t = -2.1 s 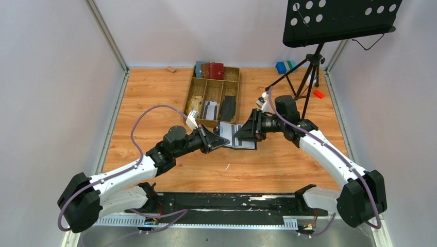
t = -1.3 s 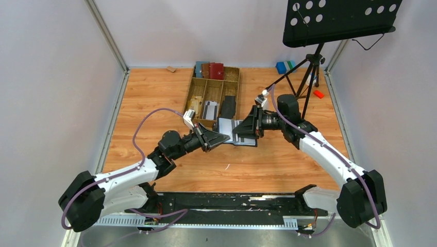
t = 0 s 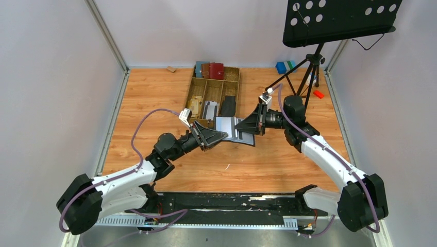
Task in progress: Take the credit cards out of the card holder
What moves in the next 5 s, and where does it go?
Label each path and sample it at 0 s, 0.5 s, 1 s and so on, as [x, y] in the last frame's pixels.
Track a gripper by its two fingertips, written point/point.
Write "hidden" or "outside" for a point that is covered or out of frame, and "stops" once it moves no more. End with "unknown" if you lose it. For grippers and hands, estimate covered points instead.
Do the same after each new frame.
black card holder with blue sleeves: [235, 130] [229, 131] [228, 131] [227, 130] [228, 128] [220, 127] [195, 133] [183, 146] [180, 148] [181, 149] [185, 150]
white card with black stripe: [236, 128] [232, 128] [231, 128] [232, 127] [233, 126] [236, 126] [234, 123] [221, 111] [214, 110] stops
robot's left gripper: [227, 135]/[227, 133] [223, 135]/[223, 135] [221, 135]/[221, 135] [222, 135]/[222, 135] [224, 133]/[224, 133] [221, 132]/[221, 132] [192, 137]/[192, 137] [186, 151]/[186, 151] [182, 151]/[182, 151] stops
robot's right gripper: [235, 127]/[235, 127] [236, 129]/[236, 129] [237, 129]/[237, 129] [236, 127]/[237, 129] [236, 125]/[236, 128] [237, 126]/[237, 126] [239, 122]/[239, 122] [219, 103]/[219, 103] [213, 106]/[213, 106] [211, 107]/[213, 108] [210, 100]/[214, 102]

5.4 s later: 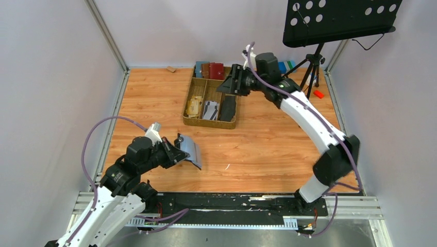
black card holder with blue sleeves: [189, 150] [194, 147] [198, 145] [202, 141] [206, 137] [209, 125] [212, 122] [214, 119] [217, 118] [220, 120] [223, 124]
silver credit card: [197, 154] [202, 151] [207, 148] [211, 145] [216, 140] [219, 128] [222, 124] [225, 121] [227, 119] [228, 120] [230, 122]
robot's left gripper: [189, 154]/[189, 154] [194, 153]/[194, 153] [197, 148]/[197, 148] [201, 141]/[201, 141] [204, 141]/[204, 141] [205, 129]/[205, 129] [206, 123]/[206, 123] [209, 124]/[209, 124] [211, 124]/[211, 124] [210, 126]/[210, 126] [193, 138]/[200, 132]
robot's right gripper: [218, 89]/[225, 91] [242, 119]/[255, 125] [248, 138]/[257, 139] [245, 137]/[253, 140] [236, 136]/[245, 140] [230, 130]/[238, 135] [229, 125]/[234, 130] [225, 120]/[228, 128] [230, 119]/[231, 123] [231, 121]/[231, 121] [235, 124]/[235, 124]

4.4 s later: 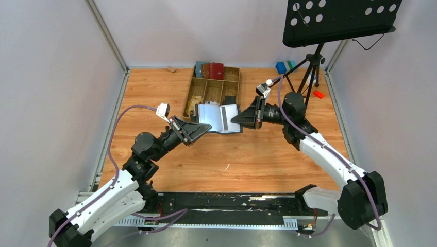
black card holder with blue sleeves: [219, 119] [223, 123] [225, 127] [224, 128] [223, 129] [224, 129] [225, 127] [226, 122] [225, 119] [223, 117] [220, 117]
robot's left gripper: [210, 125]/[210, 125] [199, 134]/[204, 129] [194, 134]/[201, 129] [221, 133]/[222, 132] [221, 133]/[223, 132] [217, 135]/[220, 134] [216, 138]/[220, 135] [217, 139]/[226, 134] [216, 138]/[225, 131] [214, 134]/[220, 125] [216, 129]/[221, 123]

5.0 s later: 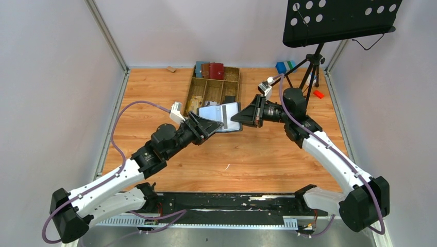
robot's left gripper: [216, 129]/[222, 123] [216, 127]/[221, 122] [218, 123]/[219, 123] [216, 123]/[216, 122] [215, 123]/[215, 123] [209, 126]/[210, 123] [184, 133]/[191, 126] [211, 124]/[216, 122] [220, 123]/[222, 122] [217, 124]/[219, 123] [221, 122]/[221, 122]

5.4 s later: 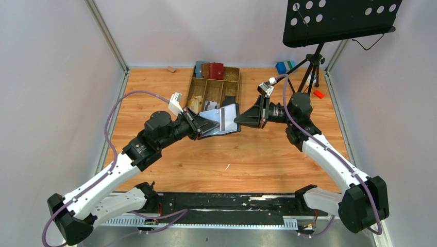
black card holder with blue sleeves: [219, 121] [224, 123] [227, 125] [226, 127] [225, 133] [220, 137] [218, 147] stops
silver credit card: [226, 119] [226, 122] [226, 123] [227, 125] [224, 131] [216, 139] [185, 163] [179, 166] [174, 168] stops
robot's left gripper: [218, 123]/[218, 123] [223, 126]/[225, 125] [219, 133]/[221, 132] [218, 129]/[222, 127] [226, 130]/[230, 128] [223, 137]/[227, 136] [227, 155]/[230, 154] [229, 155]/[233, 154] [231, 155]/[233, 154] [190, 144]/[207, 144] [166, 157]/[183, 157]
robot's right gripper: [234, 120]/[234, 120] [234, 120]/[234, 120] [234, 120]/[234, 120] [234, 123]/[234, 123] [231, 127]/[231, 127] [225, 132]/[225, 132] [229, 146]/[229, 146] [230, 147]/[234, 150] [230, 148]/[233, 149] [237, 146]/[244, 147] [240, 145]/[248, 145]

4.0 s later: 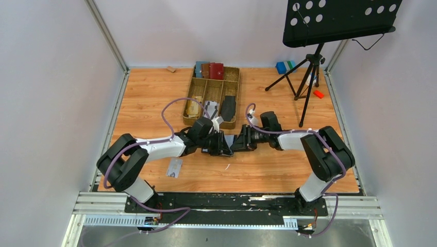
silver credit card: [174, 168] [174, 168] [174, 168] [174, 168] [174, 168] [165, 165] [157, 162] stops
robot's left gripper: [231, 155]/[233, 155] [193, 143]/[209, 143] [166, 157]/[183, 156] [170, 162]/[185, 161] [171, 165]/[183, 163] [183, 173]/[193, 170] [165, 152]/[178, 147] [148, 148]/[148, 148] [152, 156]/[152, 156] [169, 161]/[169, 161] [160, 153]/[162, 151]
robot's right gripper: [230, 148]/[233, 149] [237, 146]/[244, 148] [239, 145]/[247, 145] [240, 144]/[248, 144] [240, 144]/[247, 144] [239, 145]/[247, 145] [239, 146]/[246, 146] stops

